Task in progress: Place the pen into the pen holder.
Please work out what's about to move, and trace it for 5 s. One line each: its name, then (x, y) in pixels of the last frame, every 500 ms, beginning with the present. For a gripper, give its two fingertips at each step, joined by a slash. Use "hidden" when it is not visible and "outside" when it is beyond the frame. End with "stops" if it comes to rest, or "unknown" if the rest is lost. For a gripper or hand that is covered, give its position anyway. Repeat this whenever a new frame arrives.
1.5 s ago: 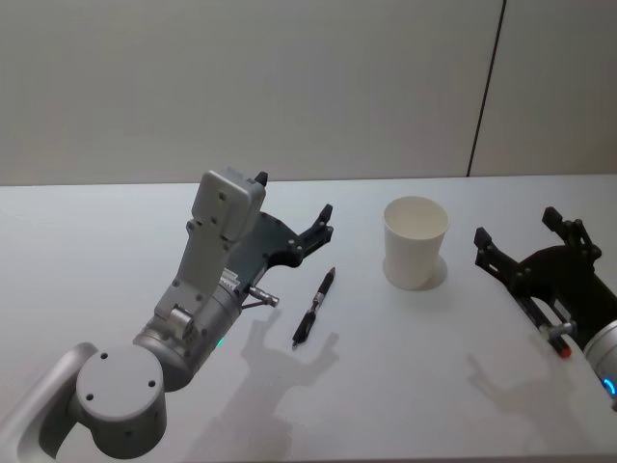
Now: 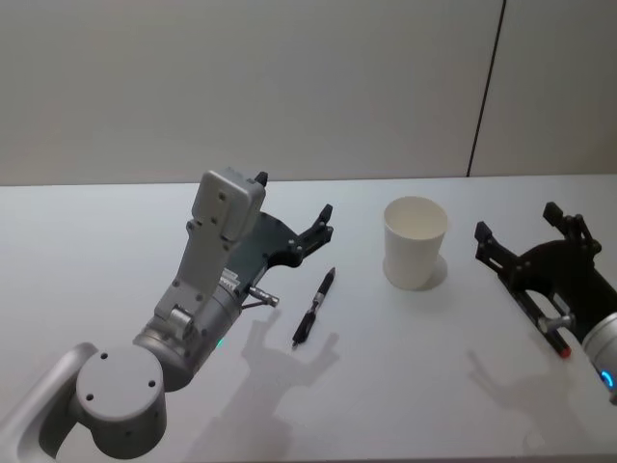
black marker with red ends: (533, 313) (533, 313) (533, 313) (533, 313) (533, 313) (533, 313) (533, 313) (519, 305) (510, 280) (506, 237) (503, 185)
robot's right gripper: (480, 230)/(546, 210) (487, 218)/(552, 203) (489, 230)/(551, 220) (488, 253)/(546, 242) (489, 272)/(545, 262) (497, 286)/(542, 280) (506, 294)/(525, 291) (496, 290)/(506, 288) (490, 257)/(500, 254) (488, 212)/(499, 209) (486, 156)/(498, 152)

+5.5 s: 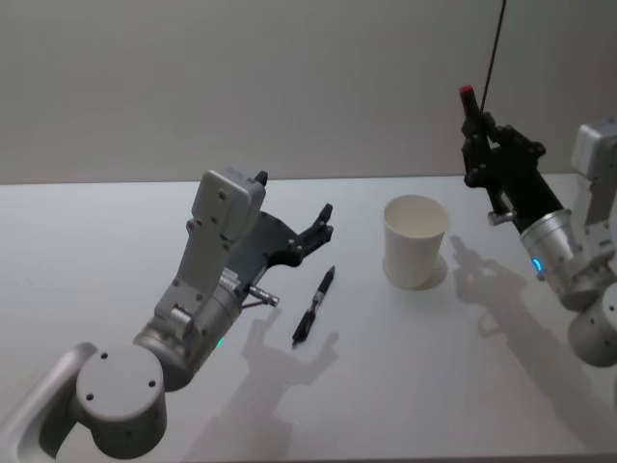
black marker with red ends: (484, 152) (449, 156) (430, 179) (414, 207) (418, 233) (414, 241) (419, 242) (413, 243) stops
robot's right gripper: (466, 124)/(478, 120) (433, 128)/(443, 124) (408, 136)/(418, 131) (394, 139)/(410, 132) (382, 143)/(425, 126) (381, 140)/(433, 121) (385, 130)/(435, 116) (401, 121)/(454, 109) (438, 127)/(495, 116) (484, 149)/(544, 142) (513, 170)/(574, 164)

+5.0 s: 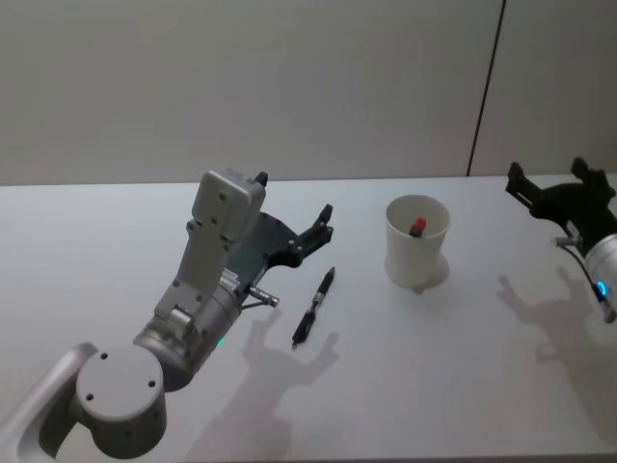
robot's left gripper: (262, 179)/(323, 210) (262, 179)/(323, 210) (263, 181)/(324, 212) (265, 195)/(323, 223) (275, 221)/(328, 244) (277, 250)/(327, 275) (272, 274)/(321, 299) (274, 280)/(321, 306) (275, 289)/(321, 314) (275, 300)/(321, 325) (280, 308)/(317, 329)
robot's right gripper: (513, 170)/(574, 164) (532, 189)/(593, 184) (541, 199)/(602, 194) (543, 202)/(604, 197) stops

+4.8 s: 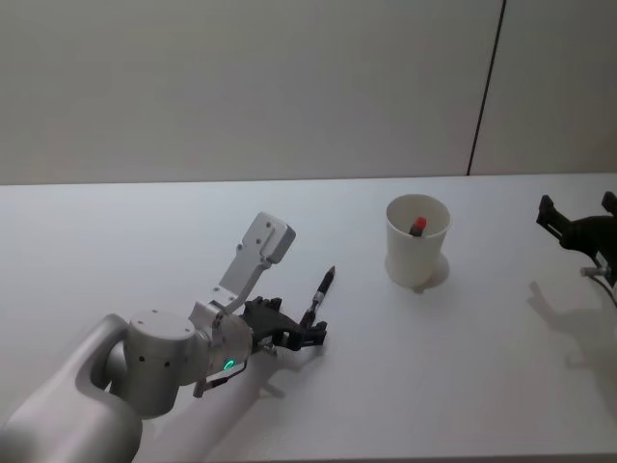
black ballpoint pen: (314, 307) (319, 308) (323, 308) (323, 298) (306, 260) (288, 211) (295, 159) (317, 121) (350, 111) (366, 118) (381, 126)
robot's left gripper: (276, 305)/(320, 329) (287, 313)/(312, 326) (299, 321)/(308, 326) (306, 318)/(314, 324) (284, 275)/(293, 280) (264, 228)/(275, 234) (265, 185)/(276, 191) (287, 151)/(298, 158) (317, 141)/(328, 150) (343, 148)/(352, 159) (352, 153)/(360, 165)
robot's right gripper: (544, 203)/(605, 198) (544, 203)/(605, 198) (544, 203)/(605, 198) (544, 203)/(605, 198) (544, 203)/(605, 198) (544, 203)/(605, 198) (544, 203)/(605, 198) (544, 203)/(605, 198) (544, 203)/(605, 198) (541, 203)/(601, 197) (525, 200)/(582, 189)

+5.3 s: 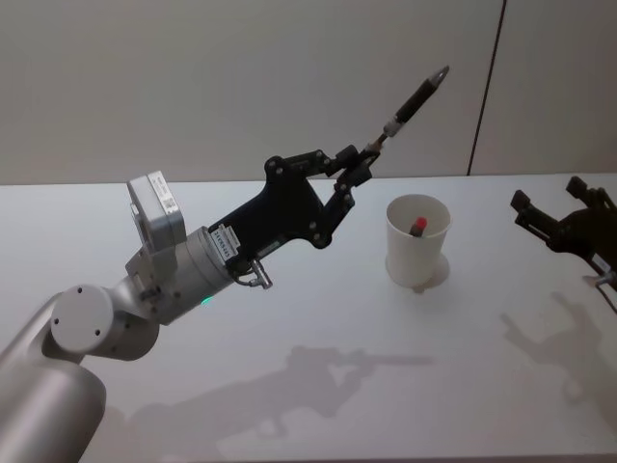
black ballpoint pen: (390, 130) (391, 131) (391, 131) (391, 131) (391, 131) (391, 131) (391, 131) (391, 131) (392, 130) (394, 128) (402, 124)
robot's left gripper: (354, 154)/(362, 166) (355, 155)/(363, 167) (355, 155)/(363, 167) (355, 155)/(363, 168) (355, 155)/(363, 168) (355, 155)/(363, 168) (355, 155)/(363, 168) (355, 155)/(363, 168) (355, 155)/(363, 168) (351, 144)/(373, 176) (341, 130)/(383, 192)
robot's right gripper: (515, 199)/(569, 184) (495, 202)/(541, 178) (462, 195)/(501, 163) (443, 172)/(480, 137) (441, 155)/(473, 118) (434, 137)/(463, 101) (409, 124)/(439, 91) (390, 117)/(408, 99) (394, 111)/(398, 107) (395, 109)/(399, 104) (398, 106)/(403, 101)

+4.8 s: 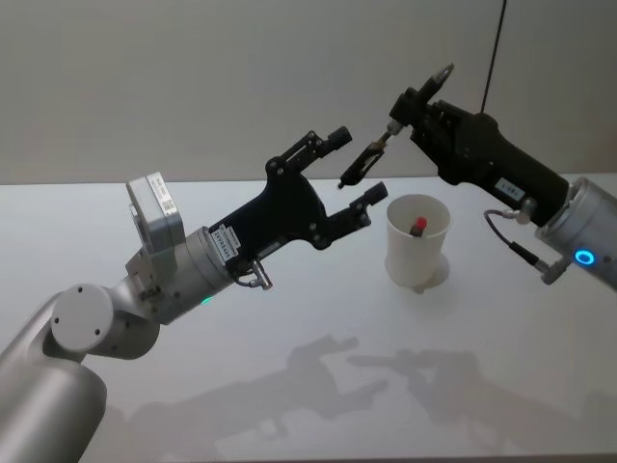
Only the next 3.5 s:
black ballpoint pen: (395, 126) (411, 120) (427, 114) (443, 108) (451, 125) (460, 143) (443, 166) (422, 250)
robot's right gripper: (397, 107)/(401, 103) (403, 102)/(408, 98) (421, 93)/(427, 89) (442, 91)/(450, 88) (461, 102)/(469, 99) (454, 128)/(463, 125) (435, 150)/(446, 146) (415, 160)/(450, 147)

